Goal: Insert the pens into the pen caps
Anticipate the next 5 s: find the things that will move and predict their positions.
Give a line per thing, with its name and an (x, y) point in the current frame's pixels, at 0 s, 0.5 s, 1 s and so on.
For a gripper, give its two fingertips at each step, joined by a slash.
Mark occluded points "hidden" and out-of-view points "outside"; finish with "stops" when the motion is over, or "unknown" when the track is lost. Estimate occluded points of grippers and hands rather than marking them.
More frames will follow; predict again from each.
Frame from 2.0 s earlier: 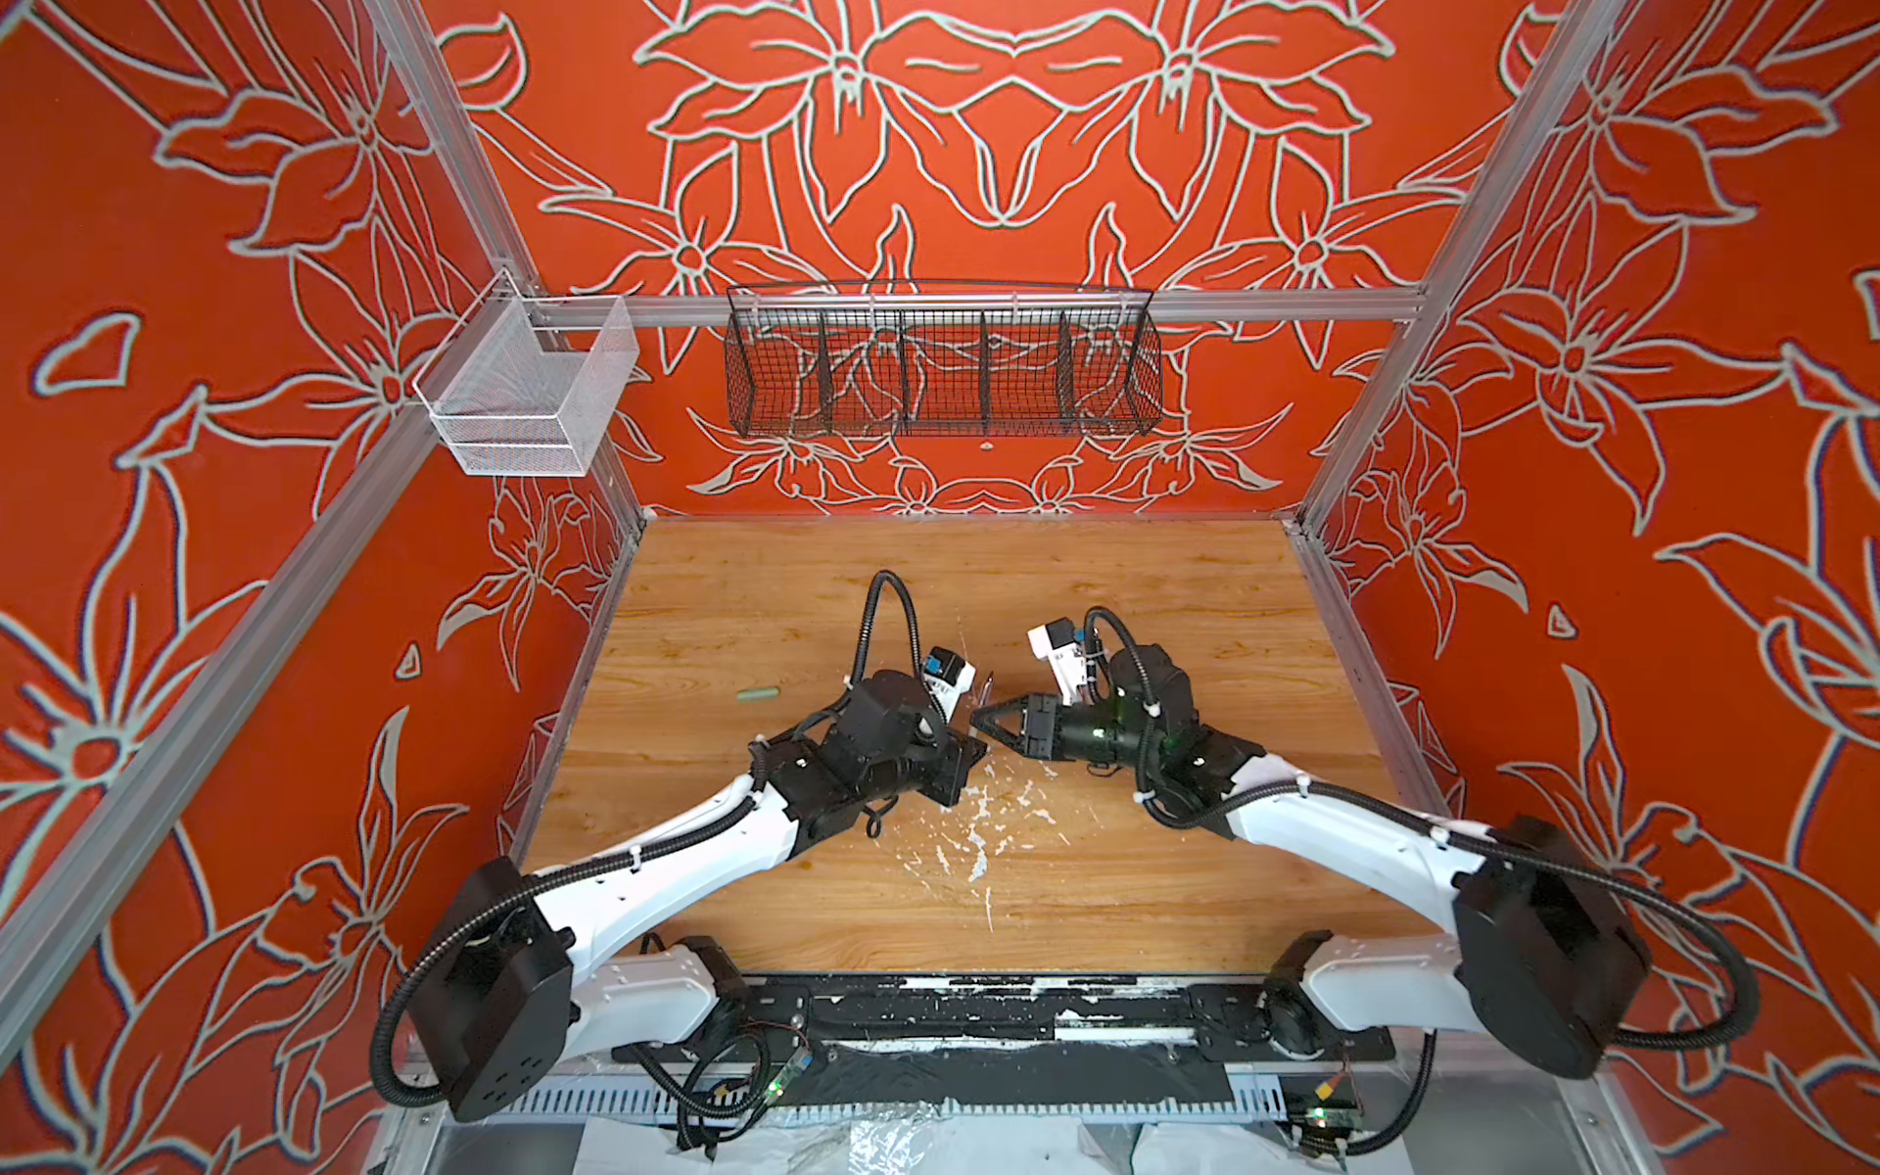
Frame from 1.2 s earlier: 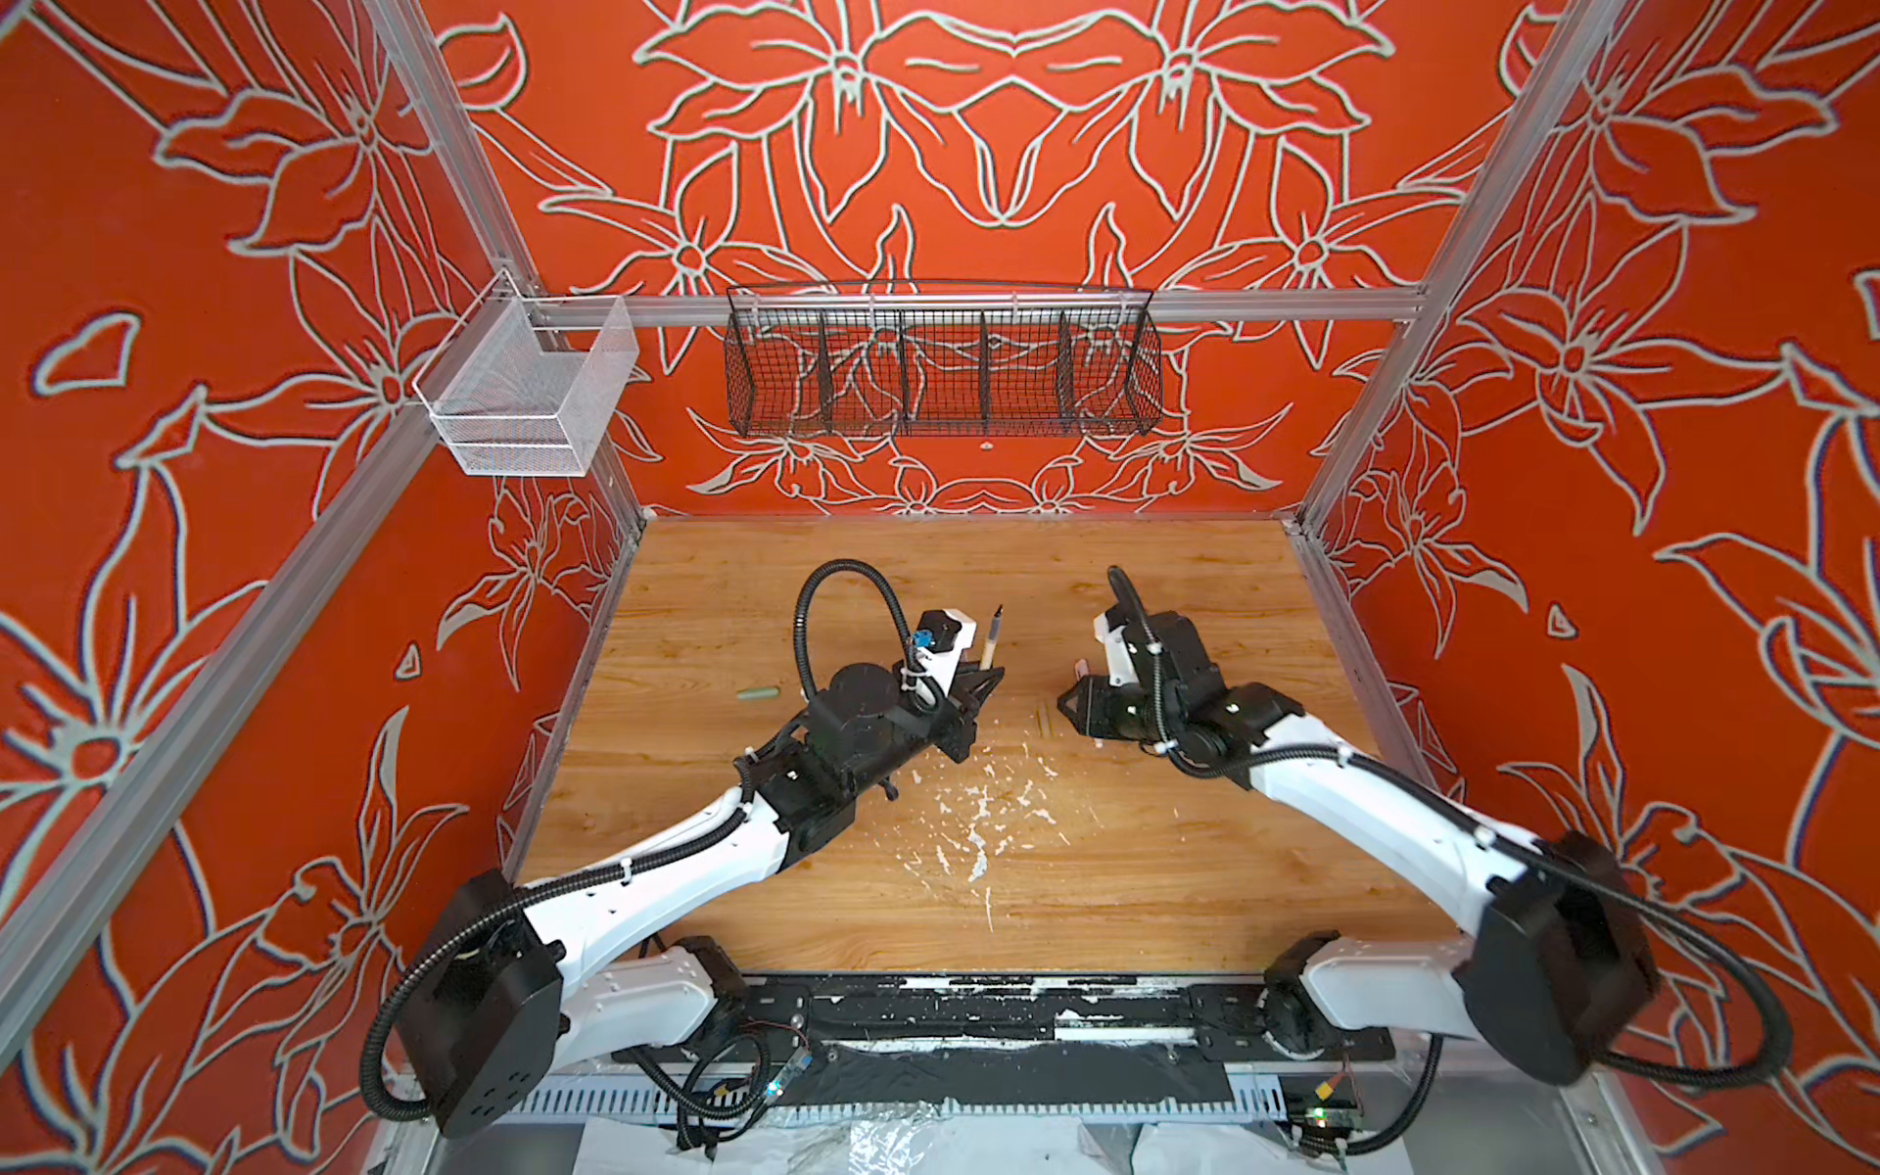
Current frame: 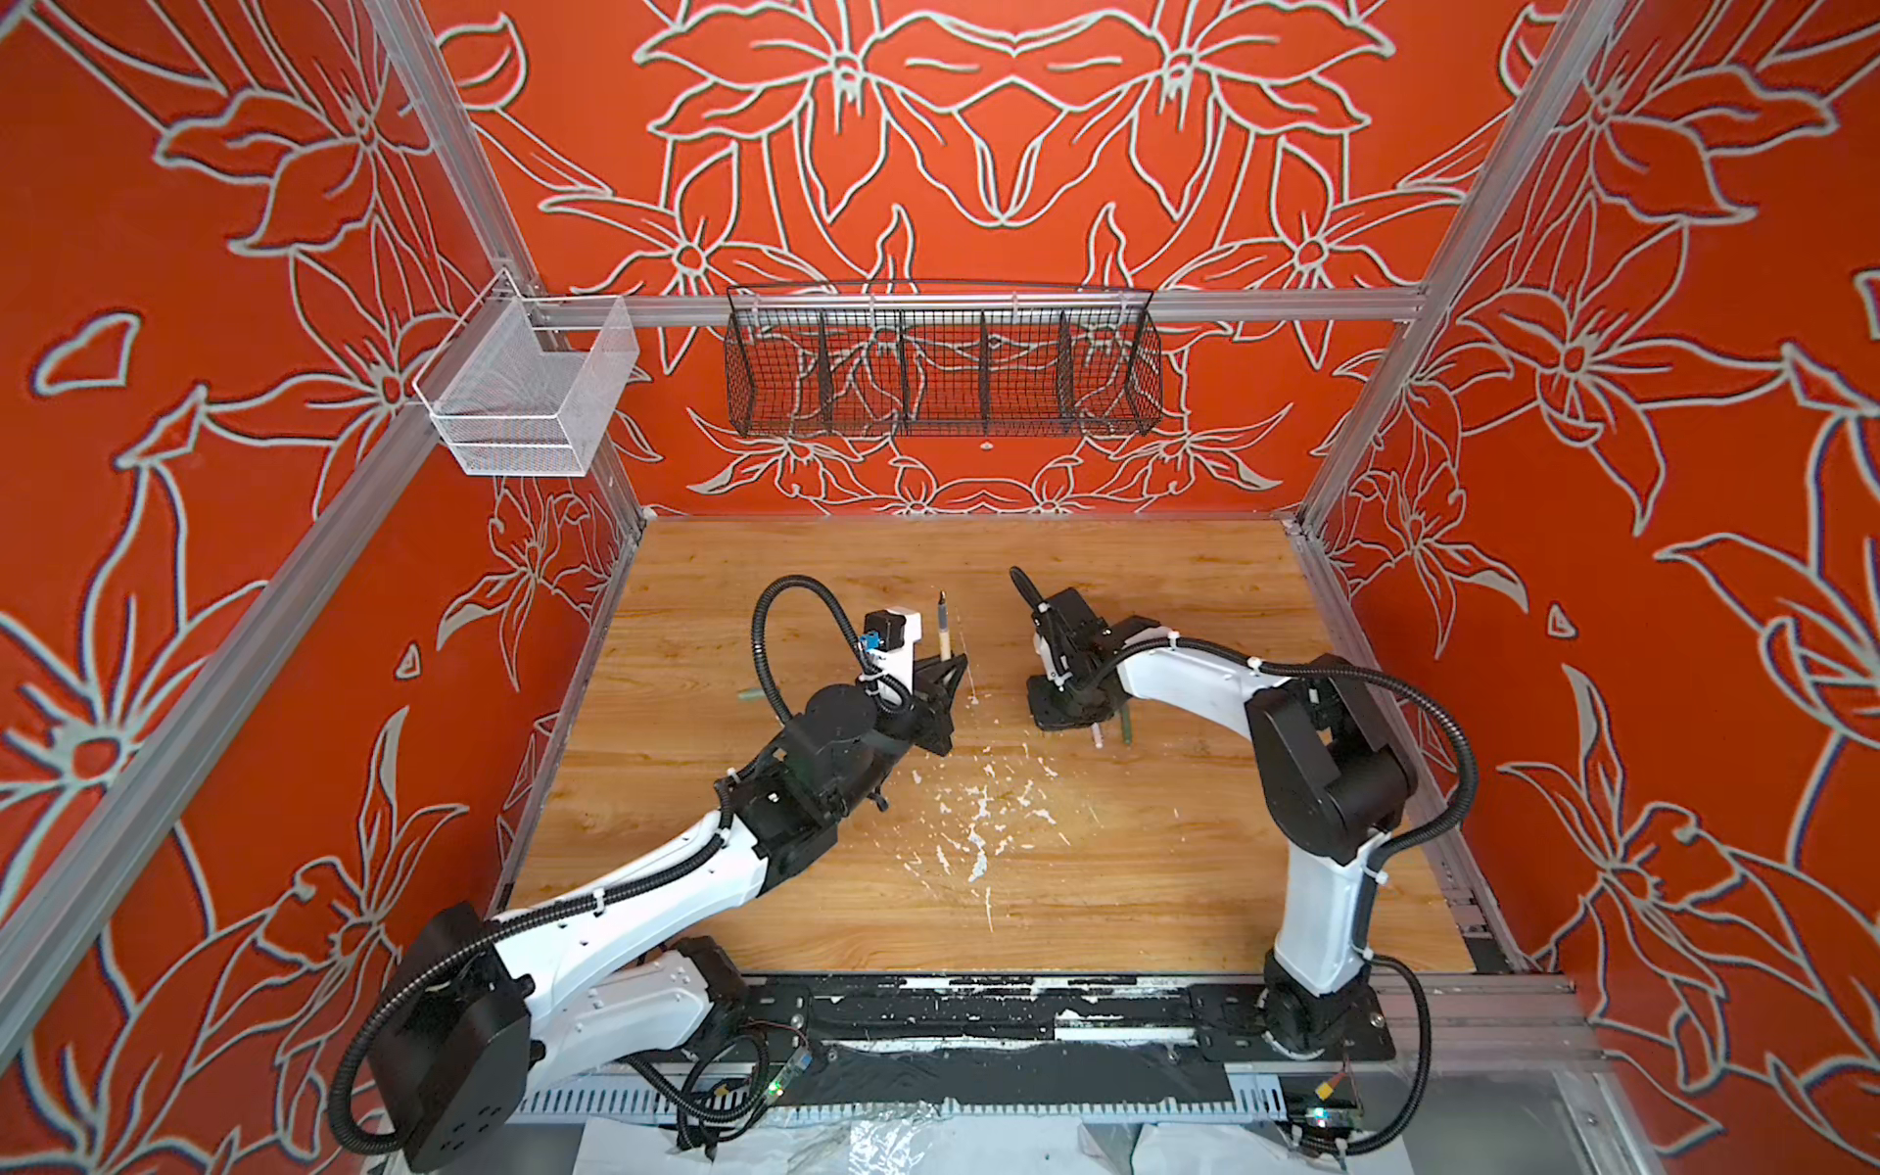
tan pen: (943, 634) (946, 637) (946, 637) (946, 637) (946, 637) (947, 639) (953, 642) (975, 648) (998, 656) stops
tan pen cap: hidden hidden hidden hidden hidden hidden hidden (1048, 613) (1044, 577) (1022, 579) (1025, 580)
left gripper: (937, 661)/(960, 661) (940, 661)/(963, 661) (940, 661)/(963, 661) (940, 661)/(963, 661) (940, 661)/(963, 661) (941, 662)/(965, 662) (948, 665)/(970, 666) (968, 672)/(988, 676) (988, 680)/(1009, 686) stops
right gripper: (1034, 708)/(1046, 726) (1031, 708)/(1043, 726) (1025, 705)/(1037, 719) (1021, 704)/(1032, 718) (1018, 708)/(1027, 719) (1019, 707)/(1026, 717) (1026, 683)/(1031, 694) (1039, 622)/(1042, 634) (1033, 585)/(1036, 596) (1010, 588)/(1013, 597) (1014, 587)/(1016, 596)

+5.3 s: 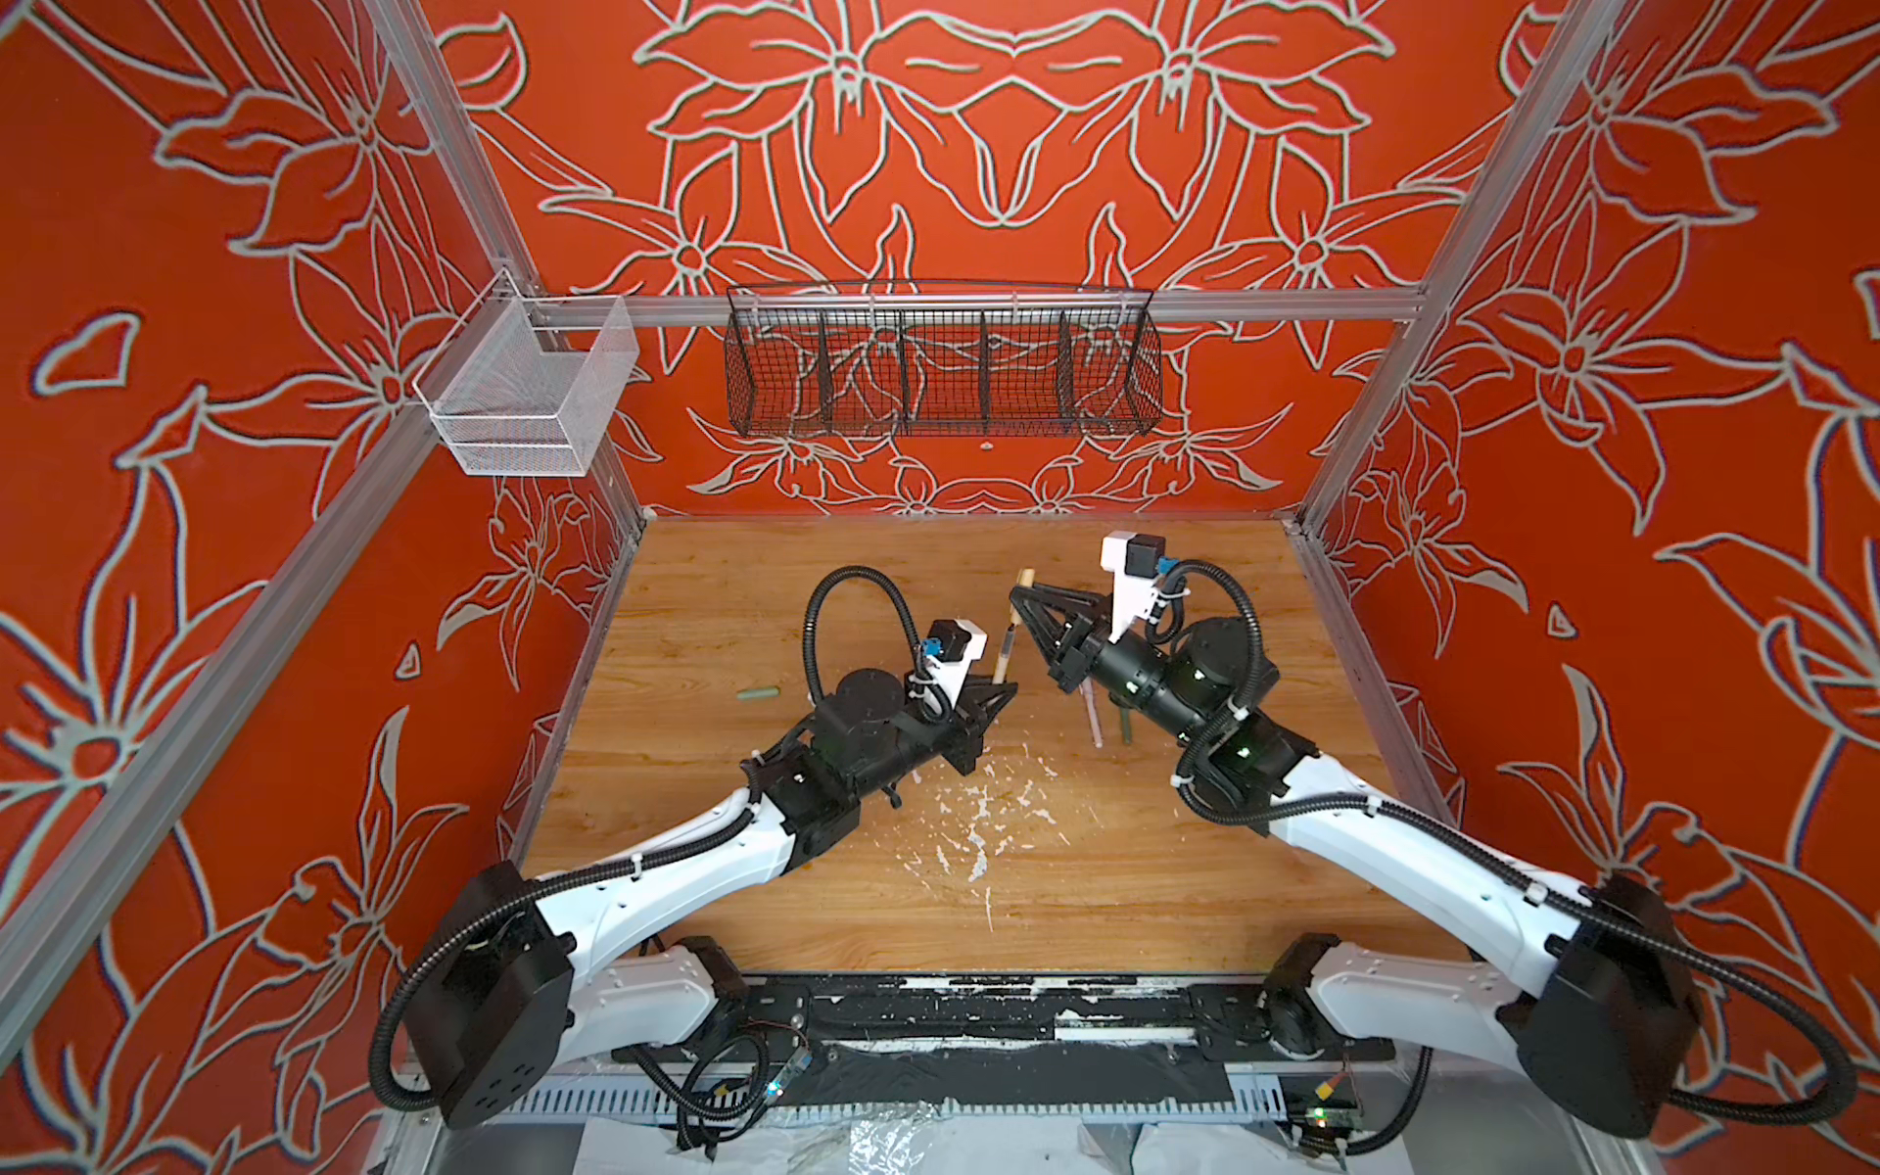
tan pen: (1002, 658) (1002, 658) (1002, 658) (1001, 658) (998, 656) (993, 655) (990, 652) (984, 652) (981, 655) (965, 655) (958, 647)
tan pen cap: (1025, 585) (1021, 588) (1016, 595) (1015, 604) (1009, 613) (1002, 617) (996, 614) (993, 619) (987, 625) (970, 626) (964, 620)
left gripper: (990, 681)/(1014, 687) (990, 681)/(1014, 687) (990, 681)/(1013, 687) (990, 681)/(1010, 687) (988, 680)/(1009, 686) (984, 676)/(1005, 682) (979, 673)/(999, 679) (976, 673)/(996, 679) (970, 678)/(993, 684) (956, 679)/(976, 684) (946, 668)/(970, 673)
right gripper: (1014, 590)/(1016, 599) (1010, 597)/(1013, 606) (1007, 601)/(1010, 611) (1006, 613)/(1008, 625) (1012, 630)/(1013, 643) (1029, 640)/(1016, 660) (1026, 566)/(1005, 579) (995, 588)/(991, 600) (987, 599)/(987, 610) (968, 602)/(970, 614) (967, 588)/(967, 600)

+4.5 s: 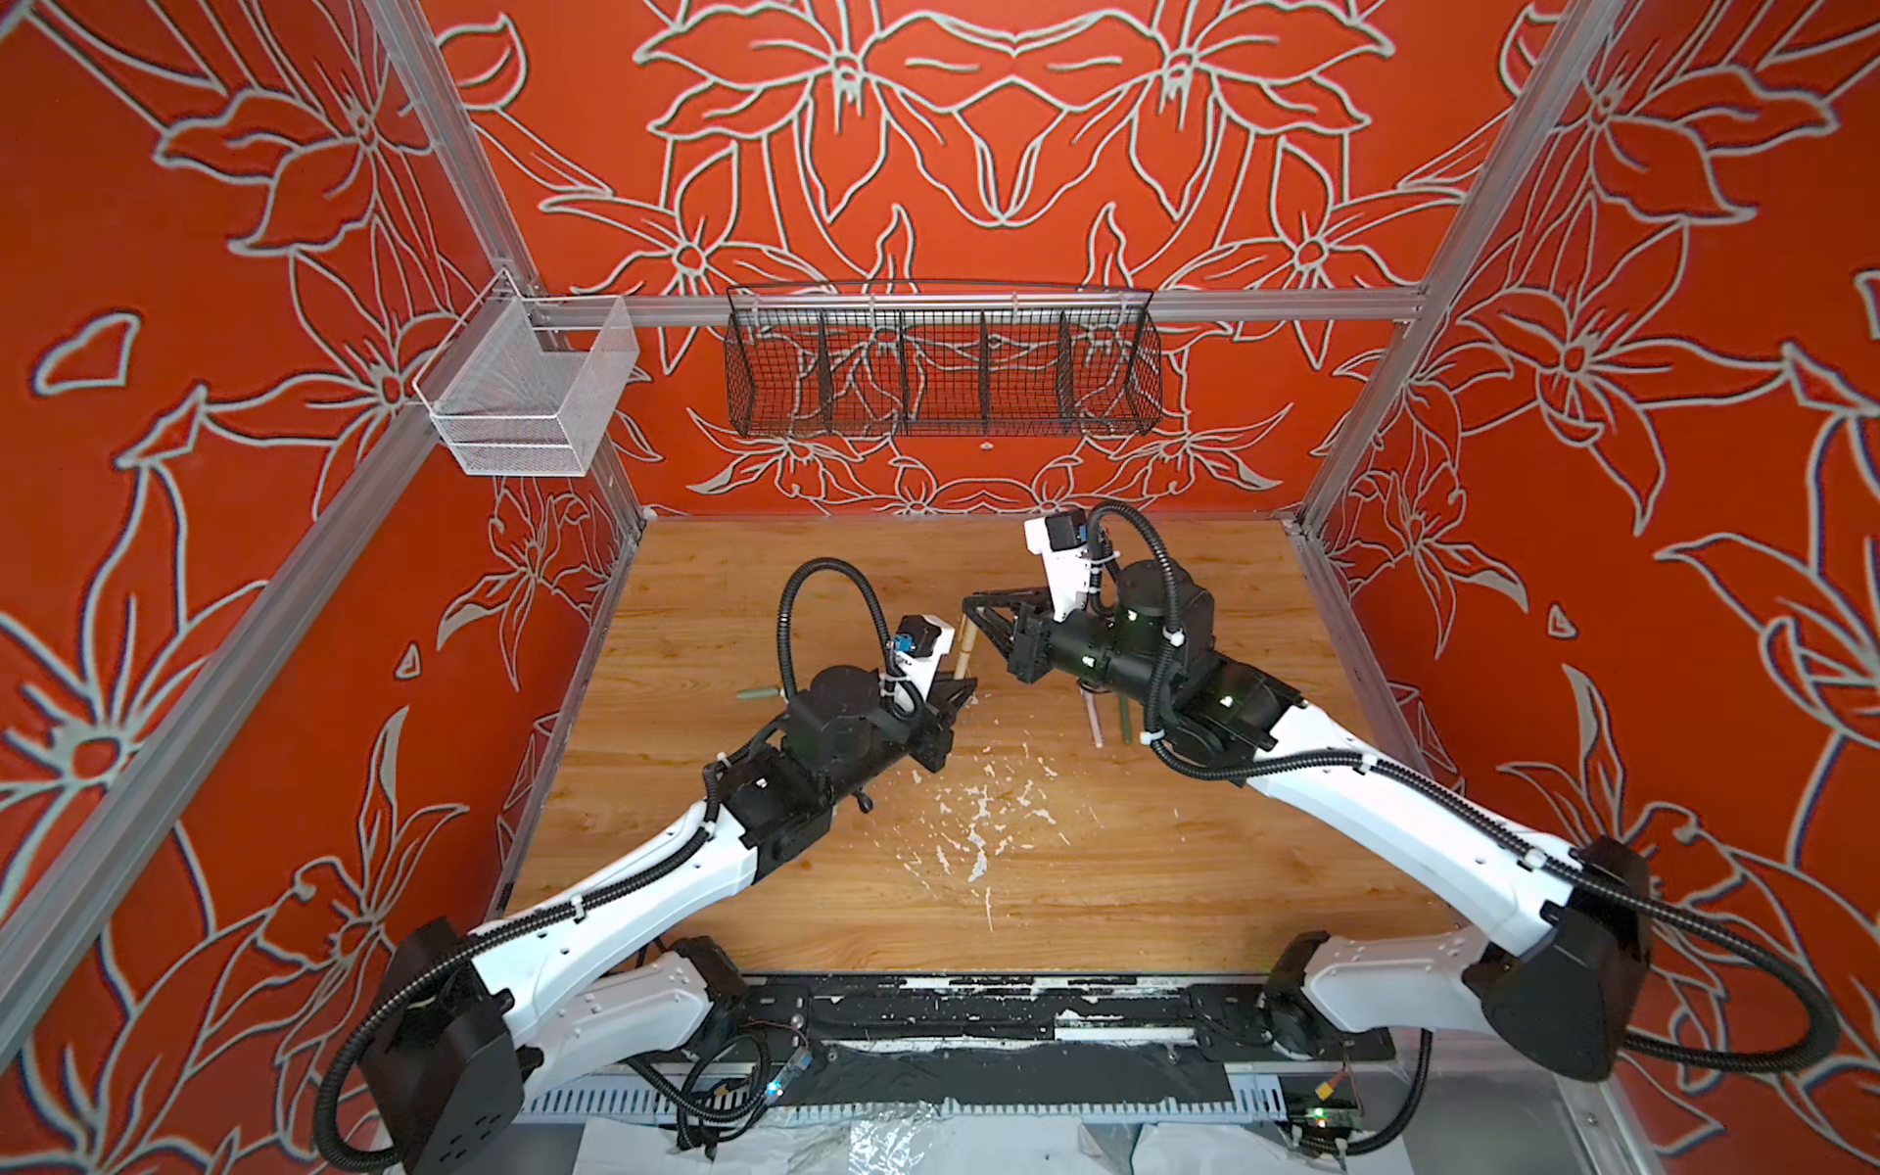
tan pen: (963, 655) (958, 646) (969, 640) (978, 637) (946, 593) (942, 595) (938, 596) (939, 587) (1029, 613) (1056, 709) (1055, 727)
tan pen cap: (969, 626) (963, 620) (978, 614) (984, 614) (943, 555) (938, 557) (932, 558) (938, 546) (1032, 567) hidden hidden
left gripper: (955, 679)/(975, 684) (946, 667)/(969, 673) (960, 658)/(981, 667) (969, 655)/(990, 664) (940, 608)/(967, 614) (937, 611)/(962, 617) (935, 613)/(958, 619) (927, 607)/(965, 636) (911, 612)/(948, 607) (901, 607)/(926, 595) (894, 605)/(915, 593)
right gripper: (967, 602)/(969, 614) (967, 587)/(967, 599) (981, 585)/(981, 596) (987, 590)/(987, 602) (1007, 632)/(987, 652) (973, 613)/(959, 629) (938, 594)/(931, 607) (934, 581)/(930, 593) (1026, 595)/(1028, 609) (1046, 681)/(1059, 691) (1043, 697)/(1061, 706)

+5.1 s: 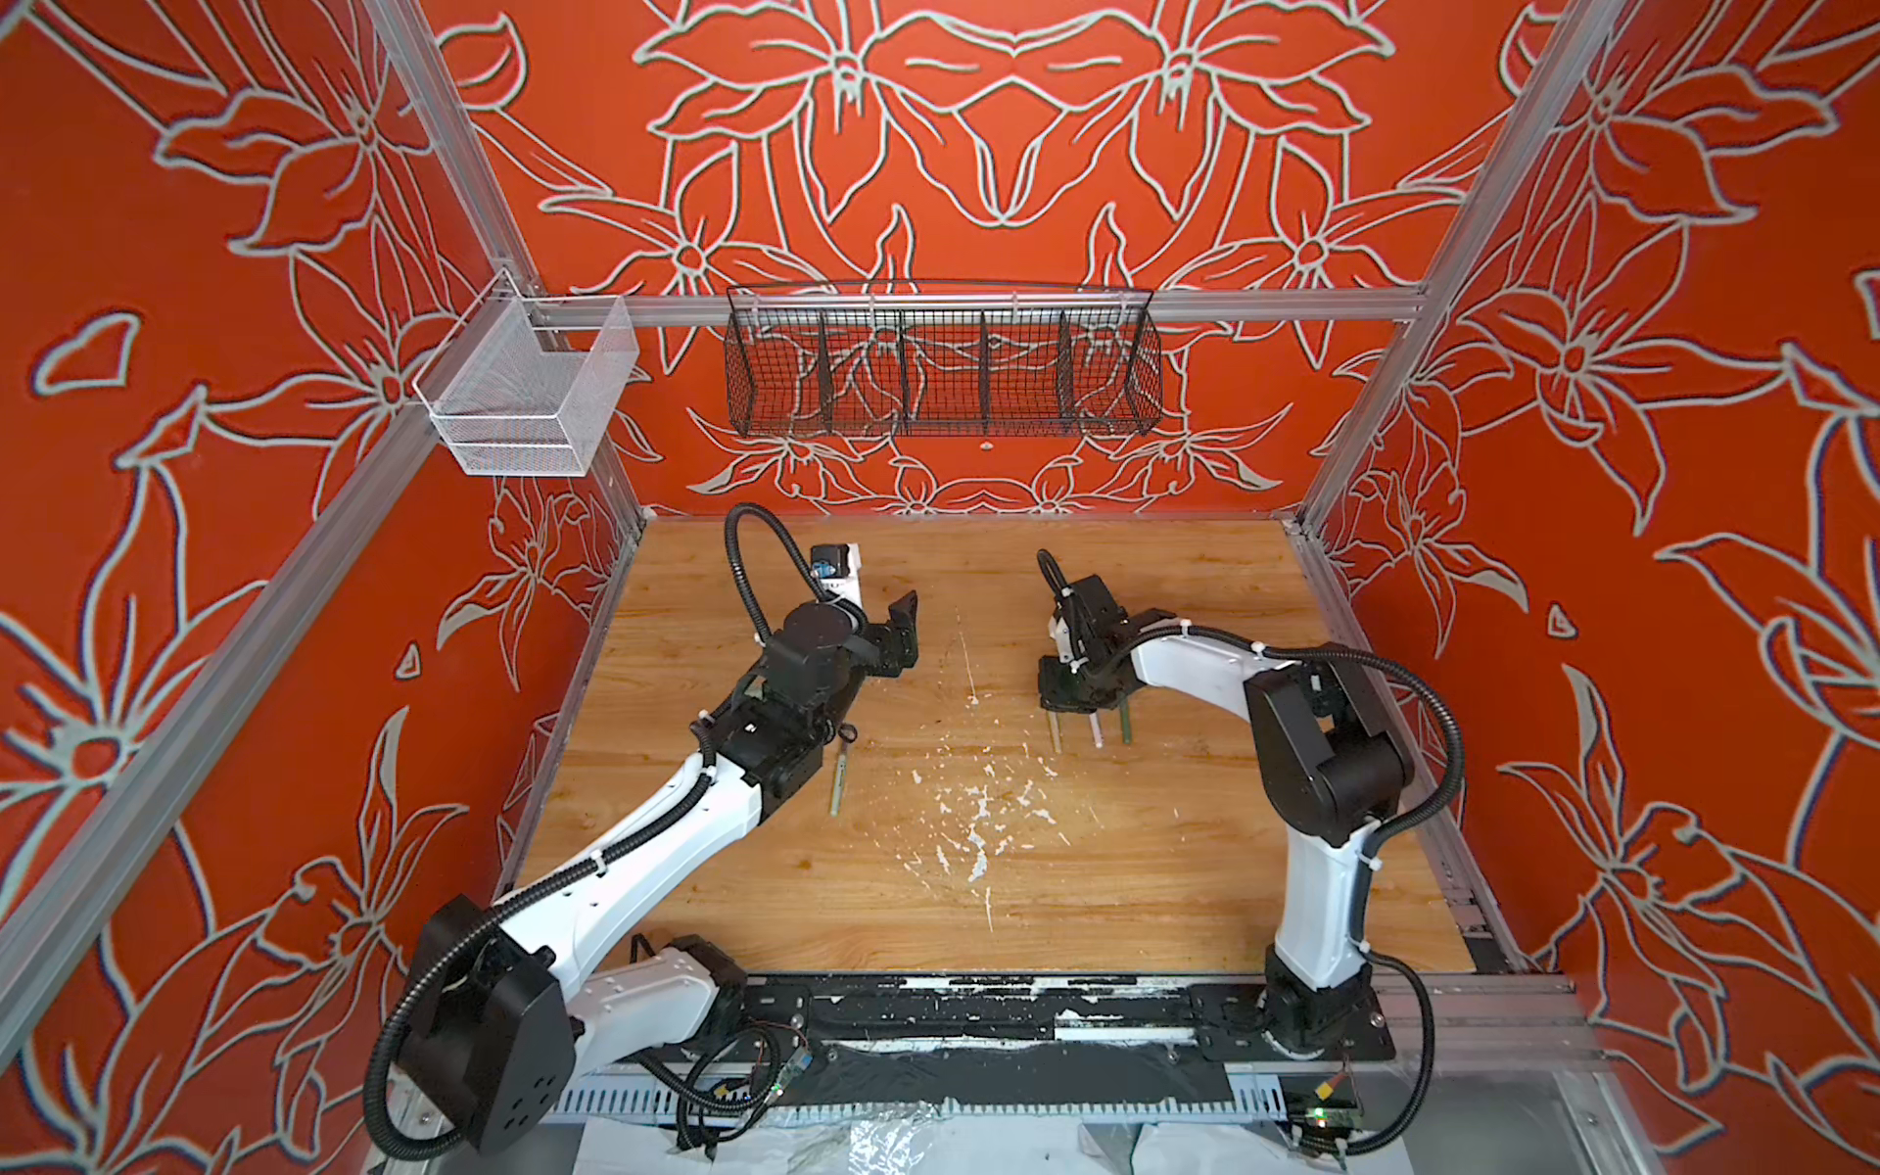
light green pen cap: hidden hidden (755, 693) (755, 694) (754, 697) (753, 701) (756, 699) (761, 696) (765, 696) (790, 696) (868, 714)
left gripper: (893, 605)/(913, 593) (799, 590)/(817, 626) (787, 615)/(804, 645) (744, 684)/(792, 663) (736, 696)/(786, 677) (731, 703)/(776, 693) (745, 696)/(768, 693) (752, 693)/(773, 690) (757, 692)/(777, 690) (781, 690)/(802, 690) (859, 709)/(879, 710)
right gripper: (1043, 696)/(1061, 705) (1037, 696)/(1063, 702) (1057, 674)/(1073, 695) (1078, 681)/(1097, 714) stops

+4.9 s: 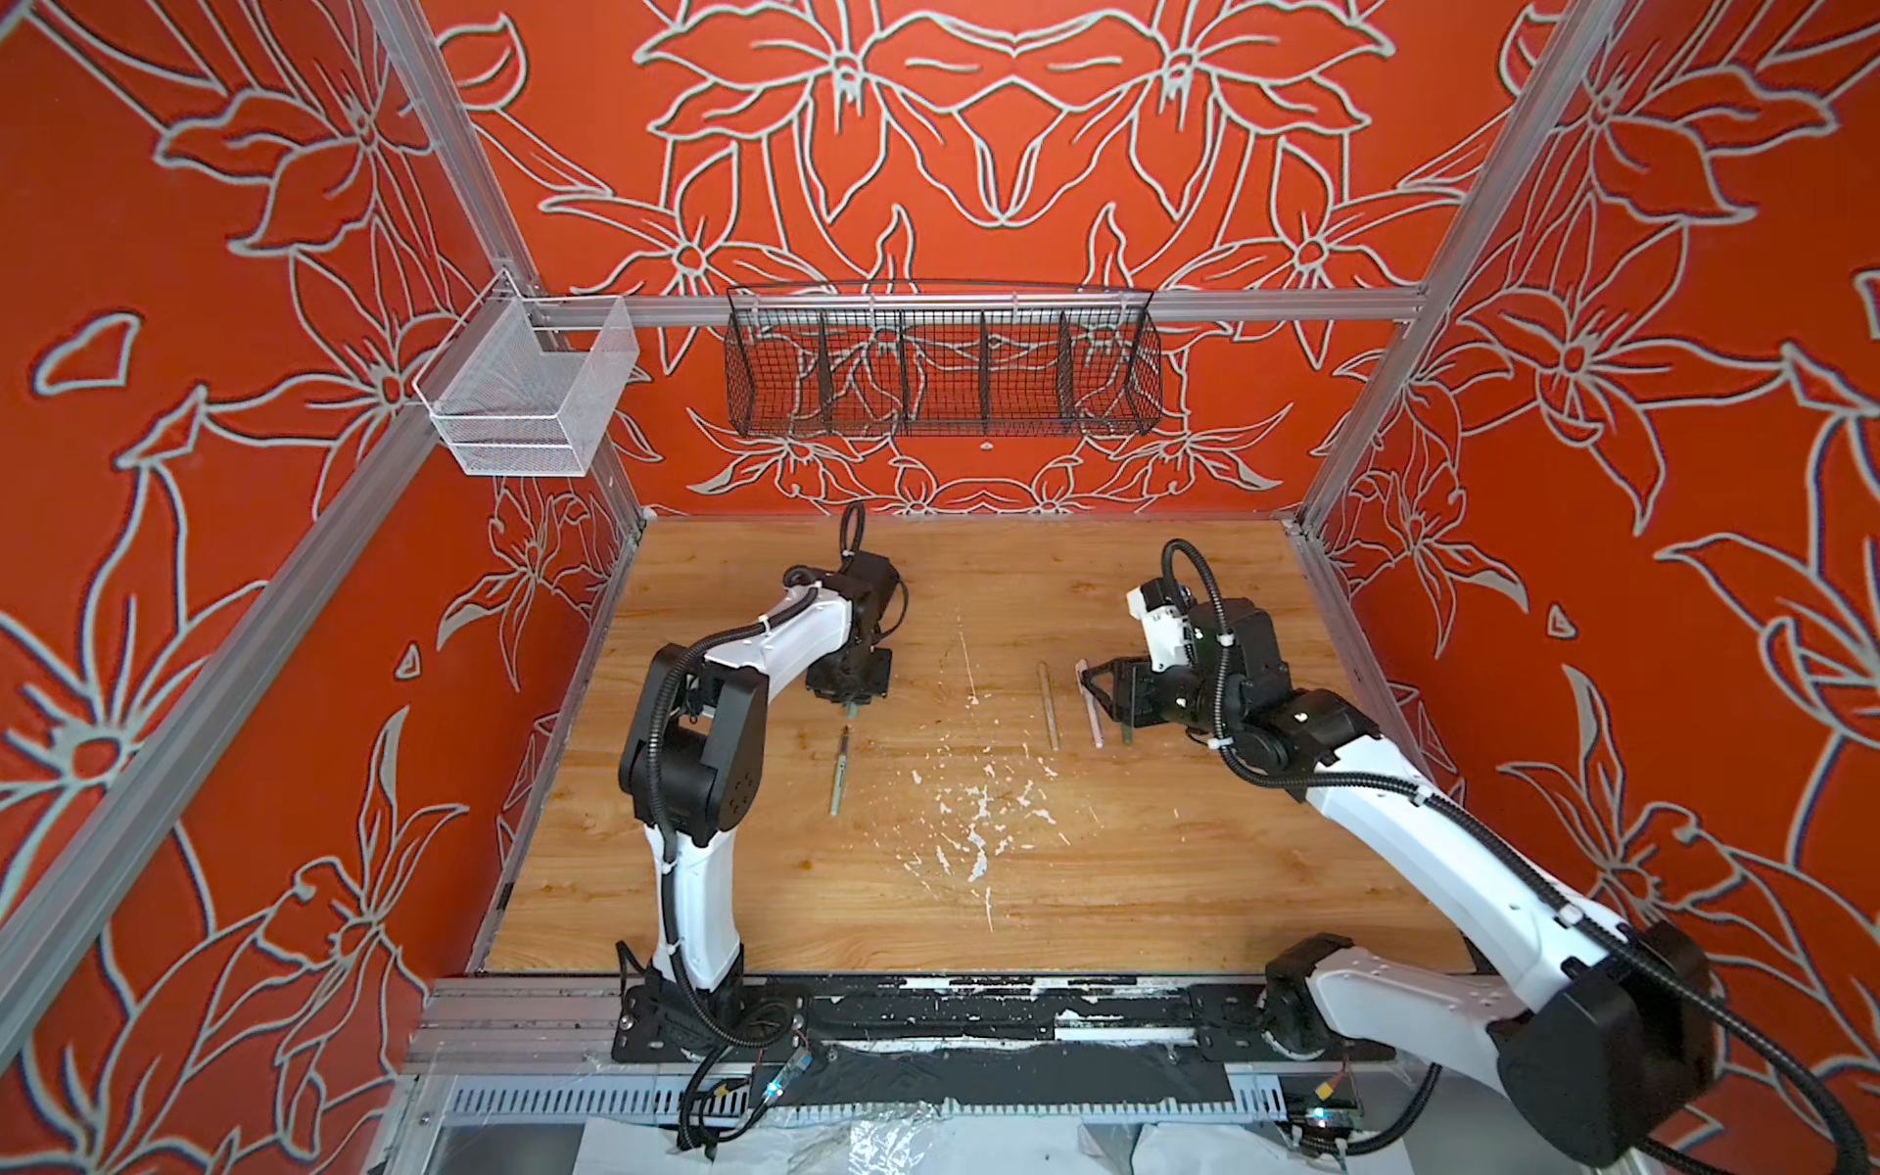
light green pen cap: (849, 705) (943, 749) stops
light green pen: (837, 773) (837, 773) (837, 773) (837, 773) hidden hidden hidden (902, 720) stops
left gripper: (840, 699)/(861, 699) (934, 749)/(955, 752) (932, 744)/(962, 750) (851, 750)/(889, 752) (827, 784)/(861, 783) (826, 790)/(846, 790) (858, 770)/(878, 770) (893, 746)/(908, 752) (904, 746)/(919, 754) (907, 745)/(927, 755) (906, 742)/(938, 754)
right gripper: (1081, 676)/(1108, 714) (1093, 673)/(1119, 714) (1100, 678)/(1124, 721) (1095, 683)/(1122, 724) (1082, 691)/(1111, 730) (1075, 693)/(1104, 731) (1034, 702)/(1057, 731) (955, 711)/(978, 734) (924, 706)/(930, 721) (913, 704)/(913, 716) (913, 700)/(914, 713)

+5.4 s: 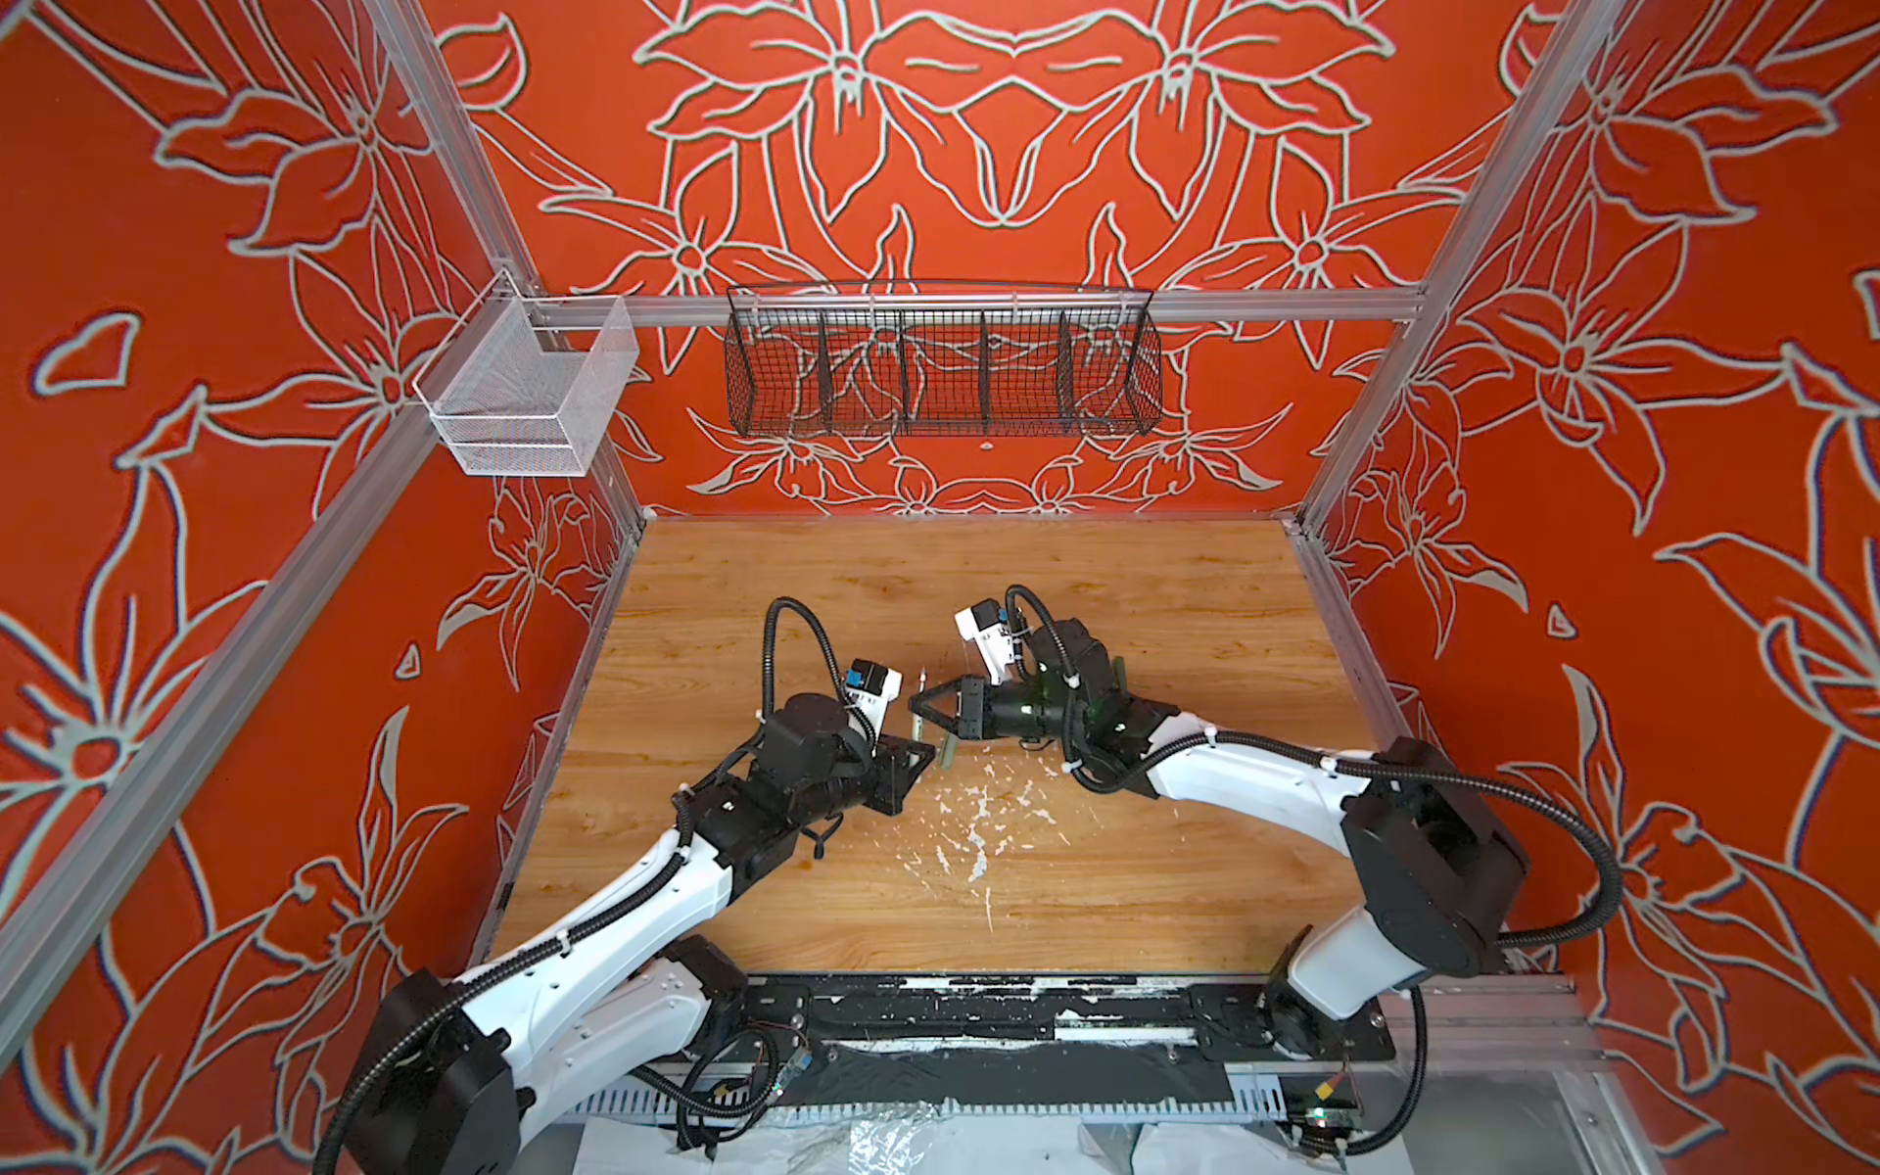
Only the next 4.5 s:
light green pen: (916, 714) (902, 637) (889, 570) (880, 575) (872, 579) stops
left gripper: (908, 740)/(931, 752) (895, 663)/(919, 670) (883, 597)/(907, 600) (877, 601)/(901, 603) stops
right gripper: (913, 696)/(916, 711) (950, 717)/(957, 736) (979, 735)/(991, 758) (965, 738)/(977, 760) (950, 741)/(964, 762) (939, 742)/(954, 762) stops

